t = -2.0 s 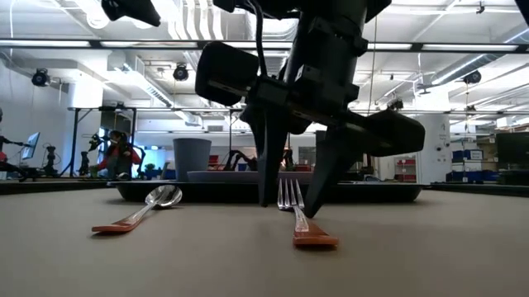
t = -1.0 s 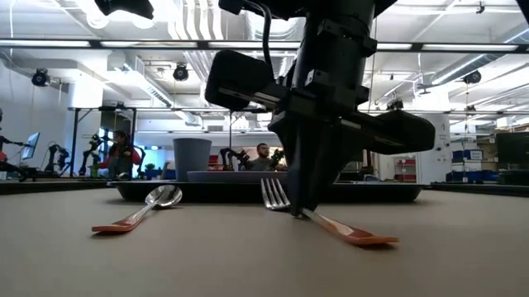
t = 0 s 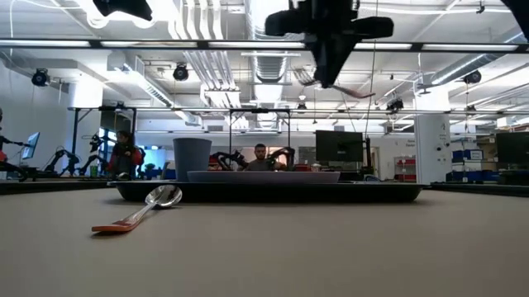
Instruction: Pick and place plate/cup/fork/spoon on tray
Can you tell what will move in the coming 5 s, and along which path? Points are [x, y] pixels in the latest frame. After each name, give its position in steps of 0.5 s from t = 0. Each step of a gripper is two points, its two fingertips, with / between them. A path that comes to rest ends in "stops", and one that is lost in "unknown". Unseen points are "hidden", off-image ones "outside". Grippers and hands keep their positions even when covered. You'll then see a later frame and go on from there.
fork with brown handle: [333, 85] [351, 119] [370, 152] [377, 171] [376, 179] [375, 186] stops
spoon with brown handle: [141, 210] [141, 210] [141, 210] [141, 210] [141, 210] [141, 210] [141, 210] [141, 210] [141, 210] [141, 210] [155, 210]
robot's left gripper: [151, 17]/[151, 13] [150, 18]/[150, 14] [151, 18]/[151, 14] [151, 19]/[151, 14] [150, 18]/[151, 14] [150, 18]/[150, 14] [150, 18]/[150, 13] [121, 41]/[120, 39] [82, 89]/[82, 89] [85, 148]/[85, 148] [124, 202]/[124, 202]
robot's right gripper: [330, 82]/[331, 82] [365, 106]/[365, 106] [366, 153]/[367, 154] [369, 171]/[369, 171] [369, 191]/[370, 191] [369, 191]/[370, 191] [365, 188]/[367, 189] [351, 133]/[354, 134] [354, 103]/[355, 104] stops

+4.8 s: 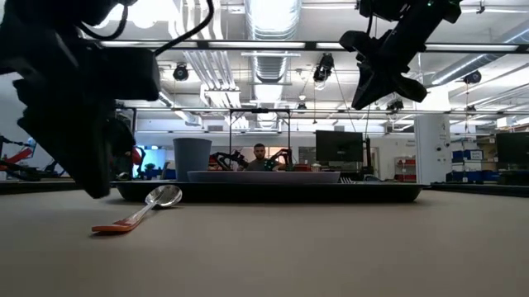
spoon with brown handle: [141, 210] [175, 209] [251, 209] [254, 209] [257, 209] [257, 209] [257, 209] [257, 209] [260, 209] [253, 208] [263, 121]
robot's left gripper: [100, 193]/[100, 193] [176, 198]/[176, 198] [252, 193]/[252, 193] [251, 138]/[251, 138] [174, 100]/[174, 100] [134, 91]/[134, 91] [120, 82]/[120, 82] [107, 87]/[107, 87] stops
robot's right gripper: [353, 103]/[354, 104] [353, 99]/[355, 101] [354, 93]/[356, 95] [358, 40]/[359, 43] [333, 5]/[335, 10] [294, 96]/[299, 99] [244, 141]/[278, 151] [240, 149]/[282, 160] [229, 178]/[272, 189] [266, 195]/[268, 195] [214, 61]/[215, 61]

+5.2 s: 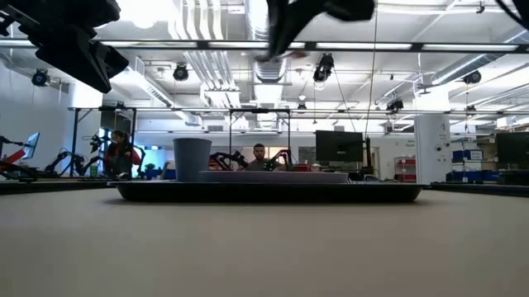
spoon with brown handle: [279, 56] [336, 86] [354, 142] [356, 166] [358, 177] [358, 184] [359, 185] [360, 185] [359, 187] stops
pale lilac plate: [274, 178] [274, 178] [274, 178] [274, 178] [268, 178] [260, 178] [259, 178] [259, 178] [259, 178] [248, 178] [244, 178]
robot's left gripper: [107, 87]/[107, 87] [107, 87]/[107, 87] [107, 87]/[107, 87] [107, 87]/[107, 87] [107, 87]/[107, 87] [107, 88]/[107, 88] [107, 88]/[107, 88] [107, 88]/[107, 88] [107, 88]/[107, 88] [108, 91]/[108, 91] [118, 97]/[118, 97]
robot's right gripper: [276, 44]/[277, 44] [347, 76]/[347, 76] [357, 143]/[358, 143] [358, 166]/[358, 166] [357, 181]/[357, 182] [344, 183]/[344, 183] [350, 186]/[350, 186] [350, 186]/[350, 186] [348, 186]/[351, 186] [318, 140]/[321, 141] [308, 118]/[308, 118]

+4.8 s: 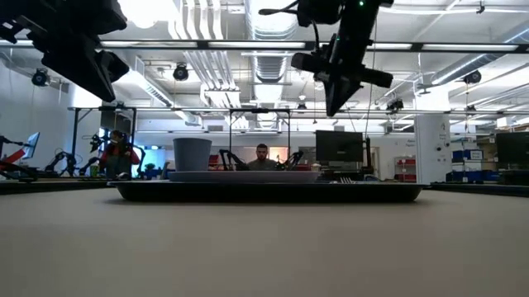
fork with brown handle: [375, 187] [375, 187] [375, 187] [375, 187] [375, 187] [375, 187] [376, 187] [380, 188] [385, 189] stops
black tray: [269, 191] [269, 191] [269, 191] [269, 191] [269, 191] [269, 191] [269, 192] [263, 193] [252, 195] [246, 196] [246, 196]
pale lilac plate: [244, 178] [244, 178] [248, 178] [252, 178] [252, 178] [252, 178] [252, 178] [247, 178] [234, 178] [226, 178] [226, 178]
grey-blue cup: [193, 163] [193, 163] [193, 163] [193, 163] [193, 163] [193, 163] [193, 163] [187, 162] [178, 161] stops
robot's left gripper: [112, 96]/[112, 96] [122, 93]/[122, 93] [123, 93]/[123, 93] [125, 94]/[125, 94] [127, 93]/[127, 93] [124, 95]/[124, 95] [124, 94]/[124, 94] [125, 93]/[125, 93] [125, 88]/[125, 88] [92, 134]/[92, 134] [103, 165]/[103, 165]
robot's right gripper: [329, 114]/[329, 114] [289, 159]/[289, 159] [311, 175]/[311, 175] [295, 122]/[295, 122] [273, 140]/[273, 140] [252, 167]/[252, 167] [266, 184]/[266, 184] [265, 186]/[266, 186] [266, 189]/[266, 189] [265, 148]/[265, 148] [265, 17]/[265, 17]

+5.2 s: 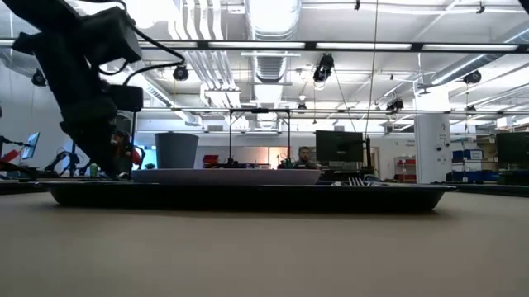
fork with brown handle: [388, 190] [388, 190] [391, 190] [389, 190] [389, 190] [389, 190] [389, 190] [392, 190] [401, 191] stops
spoon with brown handle: [366, 191] [367, 191] [369, 191] [369, 191] [369, 191] [369, 191] [369, 191] [370, 192] [378, 193] stops
grey-blue cup: [177, 161] [176, 161] [170, 160] [166, 159] stops
robot's left gripper: [114, 172]/[114, 172] [116, 193]/[116, 193] [109, 195]/[109, 195] [116, 179]/[116, 179] [105, 157]/[105, 157] [92, 162]/[92, 162] [86, 162]/[86, 162] [85, 163]/[85, 163] [87, 162]/[87, 162] [88, 164]/[88, 164] [63, 182]/[63, 182]
robot's right gripper: outside outside outside outside [322, 68]/[323, 68] [283, 134]/[283, 134] [276, 181]/[277, 181] [278, 180]/[278, 181] [287, 185]/[288, 185] [290, 120]/[290, 120] [308, 34]/[308, 34]

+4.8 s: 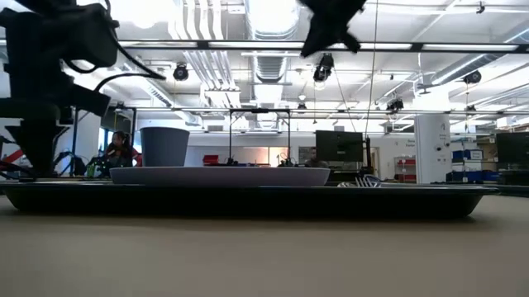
fork with brown handle: [402, 191] [402, 191] [415, 191] [427, 191] [427, 191] [427, 191] [427, 191] [427, 191] [424, 191] [420, 191] [408, 191]
spoon with brown handle: [378, 193] [378, 193] [392, 193] [403, 193] [403, 193] [403, 193] [403, 193] [403, 193] [400, 193] [397, 193] [386, 193]
black tray: [243, 200] [243, 200] [268, 200] [285, 200] [285, 200] [285, 200] [285, 200] [285, 200] [281, 200] [276, 200] [261, 200]
pale lilac plate: [220, 178] [220, 178] [236, 178] [250, 178] [250, 178] [250, 178] [250, 178] [250, 178] [247, 178] [243, 178] [232, 178]
grey-blue cup: [164, 158] [164, 158] [172, 158] [182, 158] [182, 158] [182, 158] [182, 158] [182, 158] [179, 158] [176, 158] [168, 158]
robot's left gripper: [45, 173]/[45, 173] [57, 197]/[57, 197] [88, 193]/[88, 193] [95, 199]/[95, 199] [88, 177]/[88, 177] [85, 182]/[85, 182] [83, 183]/[83, 183] [70, 186]/[70, 186] [66, 187]/[66, 187] [67, 186]/[67, 186] [68, 169]/[68, 169]
robot's right gripper: [302, 57]/[302, 58] [302, 18]/[302, 18] [300, 19]/[300, 19] [306, 27]/[306, 27] [360, 68]/[361, 68] [427, 130]/[427, 130] [448, 171]/[448, 171] [425, 175]/[426, 175] [438, 191]/[438, 191] [430, 192]/[430, 193] [416, 184]/[416, 184]

